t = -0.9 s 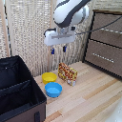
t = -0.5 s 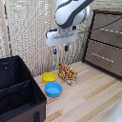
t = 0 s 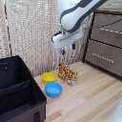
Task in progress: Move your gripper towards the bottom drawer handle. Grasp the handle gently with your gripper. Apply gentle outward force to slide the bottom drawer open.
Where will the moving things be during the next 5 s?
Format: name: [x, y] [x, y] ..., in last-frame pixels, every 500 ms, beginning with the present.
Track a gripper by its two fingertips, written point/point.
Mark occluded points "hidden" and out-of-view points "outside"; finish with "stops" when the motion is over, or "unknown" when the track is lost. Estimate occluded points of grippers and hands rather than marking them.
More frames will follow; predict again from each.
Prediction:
gripper: [73, 48]/[64, 53] [80, 47]/[71, 53] [85, 46]/[77, 54] [88, 49]/[82, 57] [95, 51]/[89, 60] [102, 50]/[96, 59] [106, 49]/[100, 58] [106, 52]/[101, 60] [105, 55]/[101, 63] [104, 57]/[103, 59] [99, 59]/[98, 60]

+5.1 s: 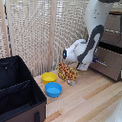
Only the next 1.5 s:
brown fabric drawer with white handle: [103, 60] [102, 60] [101, 61] [101, 62]
gripper: [97, 59]/[97, 61] [94, 61]/[94, 62] [91, 62]/[90, 63] [91, 60]/[88, 65]

